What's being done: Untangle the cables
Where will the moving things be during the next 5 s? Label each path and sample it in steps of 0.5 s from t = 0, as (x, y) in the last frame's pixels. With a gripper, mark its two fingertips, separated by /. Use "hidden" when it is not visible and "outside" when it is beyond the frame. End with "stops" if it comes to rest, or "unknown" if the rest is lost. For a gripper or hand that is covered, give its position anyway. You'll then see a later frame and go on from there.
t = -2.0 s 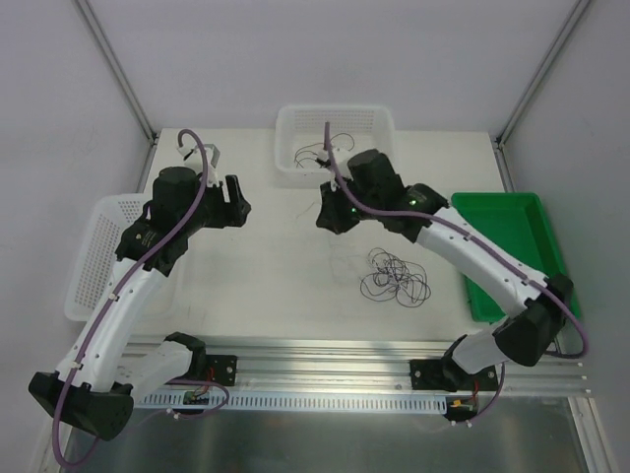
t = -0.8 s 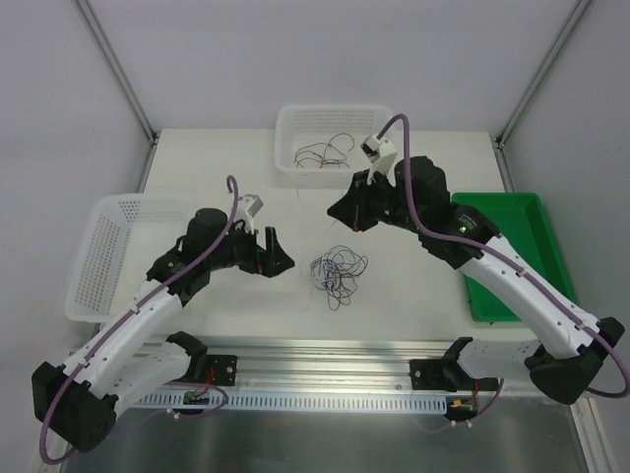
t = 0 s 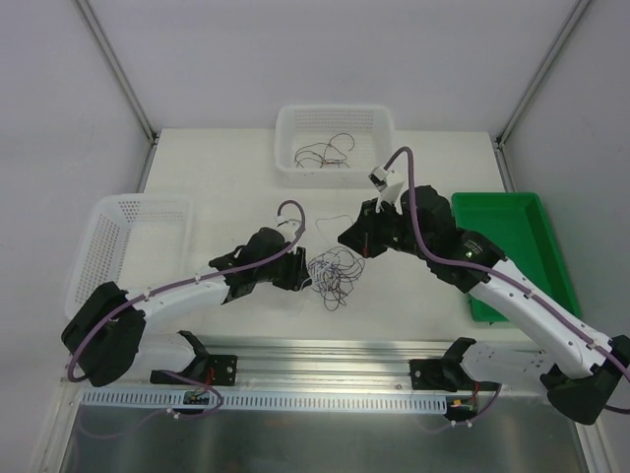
dark purple cable tangle: (335, 274) (318, 268) (296, 247) (303, 267) (301, 271) (323, 255) (354, 252) (374, 247) (370, 262) (363, 276) (360, 283)
thin white cable: (330, 259) (338, 258) (314, 251) (310, 270) (304, 273) (305, 265) (309, 263) (308, 261) (292, 288) (297, 292) (300, 293)
thin white cable: (330, 270) (325, 265) (304, 250) (306, 270) (303, 273) (311, 262) (326, 259) (324, 258) (311, 286) (320, 297) (325, 301)
thin white cable: (333, 273) (321, 268) (299, 249) (304, 270) (302, 273) (313, 262) (330, 259) (329, 257) (316, 287) (325, 299) (330, 304)
robot's left gripper: (303, 278)/(311, 280) (294, 266)/(295, 266) (285, 219)/(286, 219) (293, 255)/(295, 255) (293, 259)/(294, 259) (279, 258)/(280, 259) (233, 243)/(234, 243) (240, 264)/(241, 264) (235, 271)/(236, 270) (254, 257)/(255, 257) (260, 260)/(261, 259)
robot's right gripper: (340, 237)/(340, 237) (383, 240)/(383, 240) (386, 250)/(397, 247) (343, 268)/(359, 260) (302, 277)/(316, 269) (311, 265)/(311, 265) (395, 241)/(395, 241) (408, 244)/(408, 244) (420, 224)/(420, 224) (351, 279)/(368, 273) (284, 284)/(296, 276)

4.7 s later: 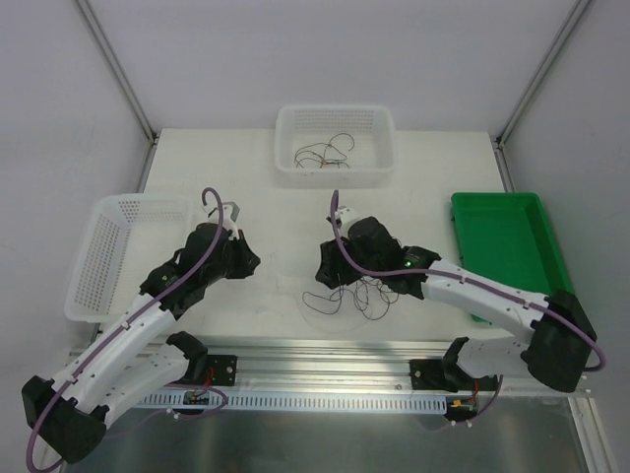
thin white cable: (300, 293) (300, 293) (315, 280) (338, 263) (349, 261) (347, 260) (334, 256) (289, 223) (253, 196) (281, 223) (288, 239)
thin white cable: (325, 301) (325, 301) (336, 294) (353, 282) (361, 273) (364, 271) (379, 260) (391, 256) (400, 264) (402, 271) (402, 271)
thin white cable: (330, 304) (330, 304) (340, 299) (355, 290) (362, 283) (364, 281) (372, 275) (380, 274) (388, 276) stops
robot's left gripper: (258, 259)/(259, 259) (261, 260)/(262, 260) (252, 262)/(255, 262) (251, 261)/(254, 261) (278, 257)/(303, 267) (307, 254)/(323, 275) (311, 247)/(311, 248) (245, 184)/(247, 184) (233, 169)/(234, 169) (271, 213)/(272, 214) (277, 223)/(277, 223)
robot's right gripper: (317, 277)/(331, 269) (270, 283)/(280, 275) (295, 268)/(295, 268) (369, 247)/(369, 247) (370, 246)/(370, 246) (362, 251)/(362, 251) (377, 248)/(377, 248) (419, 250)/(419, 250) (394, 266)/(413, 265) (353, 261)/(377, 247) (298, 260)/(318, 239)

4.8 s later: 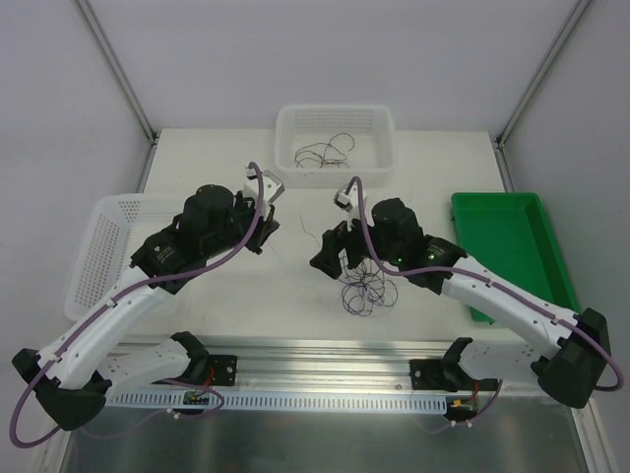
thin white cable: (291, 239) (281, 239) (277, 239) (275, 237) (284, 237) (338, 235) (445, 244) (513, 256) (503, 253) (508, 265) (516, 273)
robot's left gripper: (278, 222)/(279, 223) (276, 220)/(277, 220) (277, 219)/(278, 220) (274, 217)/(274, 217) (274, 214)/(275, 215) (259, 211)/(278, 221) (247, 206)/(277, 220) stops
robot's right gripper: (311, 261)/(331, 241) (278, 257)/(298, 234) (265, 258)/(285, 237) (270, 252)/(270, 252) (268, 251)/(270, 250) (302, 230)/(302, 230) (449, 180)/(449, 180) (527, 203)/(527, 203) (519, 225)/(519, 225) (508, 250)/(511, 253) (482, 218)/(509, 240)

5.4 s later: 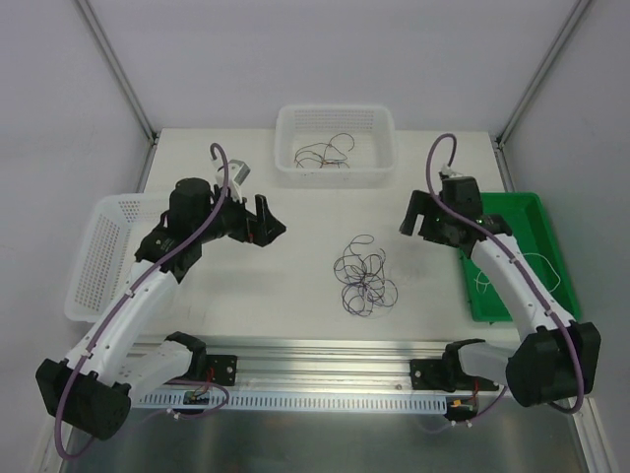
dark purple cable tangle: (365, 277) (365, 277) (365, 277) (359, 277) (323, 270) (287, 262) (284, 263) stops
thin white cable: (402, 271) (402, 271) (402, 271) (402, 270) (404, 263) (406, 256) (399, 265) (381, 293) (379, 297) (379, 297) (395, 272)
thin white cable: (391, 278) (391, 278) (391, 278) (388, 278) (372, 278) (357, 278) (353, 291) (351, 300) (351, 300) (351, 300) (362, 292)
robot's left gripper: (257, 216)/(285, 226) (288, 260)/(317, 263) (320, 264)/(349, 266) (346, 269)/(353, 269) (301, 254)/(303, 254) (258, 257)/(259, 257) (254, 262)/(255, 261) (256, 253)/(257, 253) (259, 255)/(260, 255) (260, 257)/(261, 257) (254, 262)/(255, 262)
robot's right gripper: (403, 228)/(434, 236) (389, 264)/(411, 269) (396, 273)/(396, 273) (391, 272)/(391, 272) (419, 248)/(419, 248) (450, 229)/(450, 229) (495, 192)/(495, 192) (430, 260)/(449, 263) (355, 264)/(379, 263) (332, 281)/(342, 281) (366, 234)/(366, 234)

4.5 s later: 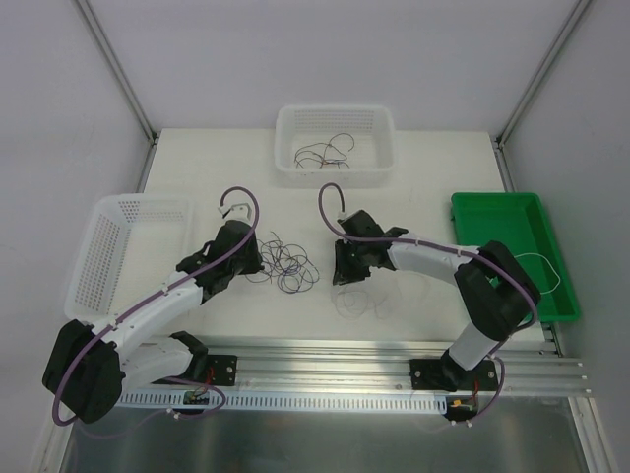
thin white cable: (379, 297) (396, 270) (413, 244) (407, 245) (401, 246) (400, 251) (406, 248) (439, 240) (453, 246) (470, 264) (436, 273)
thin white cable: (351, 300) (363, 292) (374, 284) (380, 286) (386, 289) (388, 291) (372, 281) (332, 254) (280, 237) (234, 229) (239, 224)
robot's left gripper: (259, 257)/(260, 257) (254, 262)/(255, 262) (253, 264)/(254, 264) (272, 256)/(301, 265) (347, 251)/(362, 272) (380, 261)/(386, 282) (373, 273)/(373, 273) (288, 219)/(289, 219) (238, 212)/(240, 212) (195, 188)/(196, 188) (226, 211)/(227, 211)
robot's right gripper: (334, 282)/(339, 282) (371, 228)/(371, 228) (440, 211)/(440, 211) (431, 217)/(431, 217) (412, 221)/(412, 221) (403, 227)/(403, 227) (419, 229)/(419, 229) (469, 231)/(469, 231) (473, 241)/(473, 241) (488, 261)/(488, 261) (438, 257)/(438, 257)

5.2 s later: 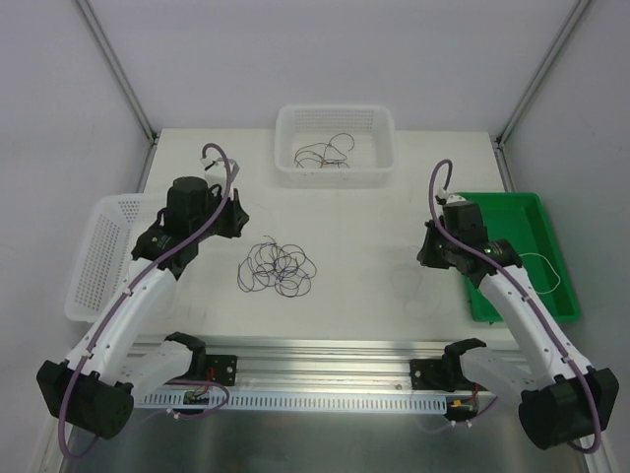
thin white cable: (415, 283) (411, 290) (408, 295) (409, 292) (413, 282) (446, 268) (480, 256) (489, 251) stops
thin white cable: (258, 222) (269, 224) (278, 227) stops
robot's left gripper: (248, 216)/(248, 216) (257, 228)/(269, 230) (250, 225)/(268, 229) (250, 225)/(268, 229) (250, 225)/(268, 229) (247, 223)/(266, 227) (234, 217)/(261, 223) (220, 215)/(255, 221) (202, 212)/(241, 214) stops
robot's right gripper: (420, 257)/(420, 257) (411, 280)/(418, 281) (388, 288)/(410, 286) (386, 294)/(396, 292) (403, 273)/(403, 273) (493, 214)/(493, 214) (494, 232)/(509, 242) (407, 210)/(438, 217) (303, 226)/(330, 224) (275, 229)/(291, 234) (284, 238)/(284, 238)

